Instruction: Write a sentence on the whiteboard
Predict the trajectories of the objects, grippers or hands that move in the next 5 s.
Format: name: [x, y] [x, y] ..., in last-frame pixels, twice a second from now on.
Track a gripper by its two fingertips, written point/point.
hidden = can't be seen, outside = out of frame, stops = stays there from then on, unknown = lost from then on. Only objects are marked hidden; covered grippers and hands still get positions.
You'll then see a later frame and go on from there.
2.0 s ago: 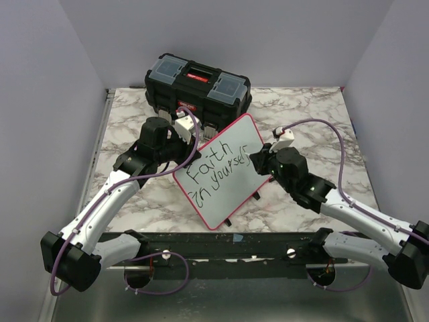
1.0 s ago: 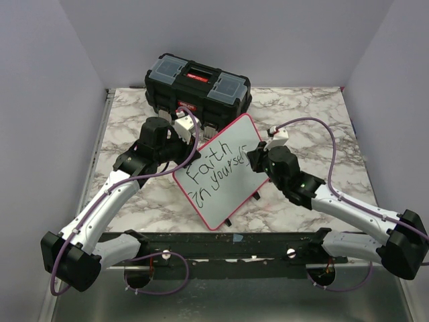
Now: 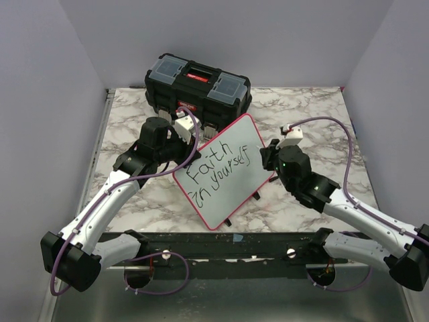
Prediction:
white marker pen: [261, 150] [256, 160] [247, 173] [229, 199] [220, 206] [217, 209] [220, 215] [220, 212] [220, 202] [223, 203] [229, 207]
robot's right gripper: [263, 149]/[265, 149] [257, 159]/[259, 158] [249, 171]/[250, 170] [229, 197]/[230, 196] [220, 205]/[221, 204] [217, 206]/[218, 205] [221, 212]/[223, 211] [221, 209]/[223, 208] [222, 198]/[223, 197] [225, 201]/[227, 200] [230, 205]/[231, 204]

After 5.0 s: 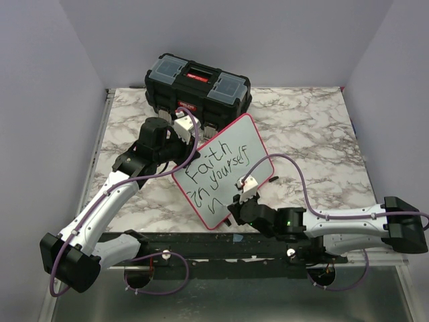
white marker pen: [229, 207] [231, 207] [229, 197] [233, 191] [239, 187] [238, 189] [235, 192] [235, 196] [239, 200] [237, 198] [231, 189]
robot's right gripper: [230, 205]/[231, 204] [232, 205]/[234, 204] [229, 193]/[231, 192] [232, 187]/[234, 186] [242, 183]/[244, 182] [239, 187]/[241, 186] [235, 190]/[237, 189] [237, 194]/[239, 194] [240, 200]/[242, 199] [238, 193]/[240, 192] [232, 187]/[234, 186]

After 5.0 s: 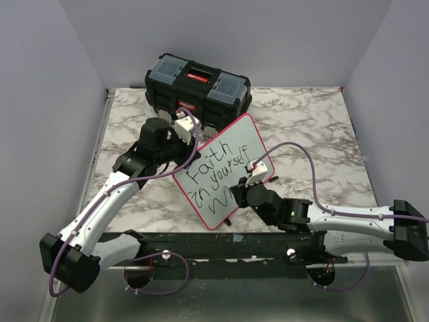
white marker pen: [231, 188] [234, 188] [237, 187] [242, 187] [241, 188] [240, 188] [241, 190] [242, 192] [240, 191] [241, 186] [244, 186]
robot's right gripper: [232, 187]/[234, 186] [235, 187]/[237, 186] [239, 185]/[240, 184] [243, 185]/[245, 185] [243, 188]/[245, 187] [240, 187]/[242, 186] [244, 191]/[245, 190] [244, 191]/[245, 191] [242, 188]/[244, 188] [242, 183]/[244, 183] [245, 183]/[247, 183]

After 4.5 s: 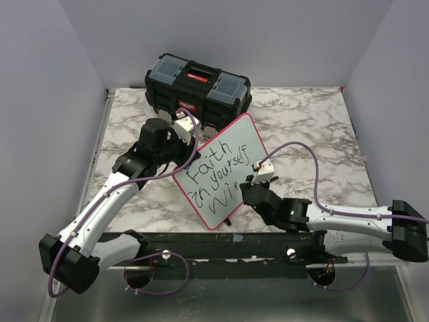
white marker pen: [241, 186] [244, 186] [248, 188] [252, 182] [254, 173] [250, 171] [248, 172] [246, 174] [245, 177] [247, 177] [250, 179]
robot's right gripper: [242, 183]/[244, 183] [245, 183]/[247, 183] [249, 188]/[251, 188] [253, 182]/[255, 182] [256, 170]/[258, 169] [251, 170]/[253, 170] [249, 171]/[251, 171] [246, 173]/[247, 173] [246, 176]/[248, 176] [248, 176]/[250, 176] [252, 177]/[253, 177]

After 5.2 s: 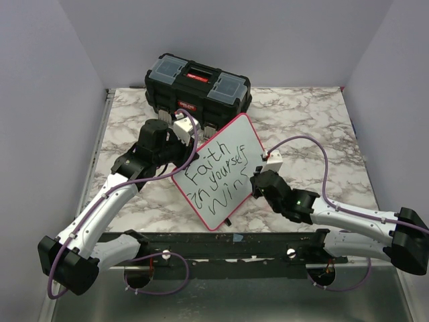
white marker pen: [251, 179] [253, 181] [248, 187] [250, 182] [255, 179] [258, 179] [259, 179] [259, 178] [264, 172] [275, 151] [298, 123]
robot's left gripper: [196, 153]/[198, 154] [196, 153]/[198, 154] [195, 152]/[197, 154] [196, 152]/[197, 154] [198, 153]/[200, 154] [196, 157]/[198, 158] [192, 161]/[195, 163] [189, 168]/[196, 171] [185, 157]/[199, 165] [205, 142]/[220, 155] [248, 156]/[257, 170]
robot's right gripper: [252, 178]/[254, 178] [253, 180]/[255, 180] [250, 186]/[252, 186] [251, 181]/[252, 180] [256, 178]/[258, 178] [259, 177]/[260, 177] [260, 177]/[261, 177] [260, 177]/[262, 176] [263, 176]/[265, 176] [274, 149]/[276, 149] [303, 114]/[305, 114]

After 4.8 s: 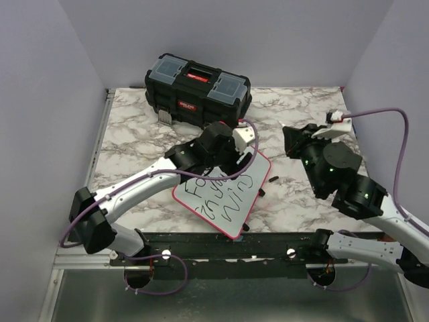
white marker pen: [285, 129] [319, 113] [330, 110] [327, 115] [324, 116] [322, 117] [333, 121] [308, 134] [283, 147] [253, 167] [241, 169]
black marker cap: [273, 179] hidden hidden hidden hidden hidden hidden hidden hidden [227, 167] [222, 168]
robot's left gripper: [234, 154]/[245, 168] [268, 158]/[276, 172] [274, 168]/[280, 180] [273, 174]/[277, 183] [272, 176]/[275, 183] [274, 183]/[275, 184] [286, 176]/[286, 178] [269, 173]/[270, 175] [238, 169]/[239, 171] [219, 170]/[220, 172] [218, 169]/[219, 171]
robot's right gripper: [287, 126]/[289, 127] [326, 107]/[328, 107] [330, 109]/[332, 109] [327, 112]/[329, 112] [324, 114]/[326, 114] [322, 116]/[324, 116] [333, 119]/[335, 119] [326, 124]/[328, 124] [284, 143]/[285, 143] [249, 168]/[251, 167] [238, 169]/[239, 168]

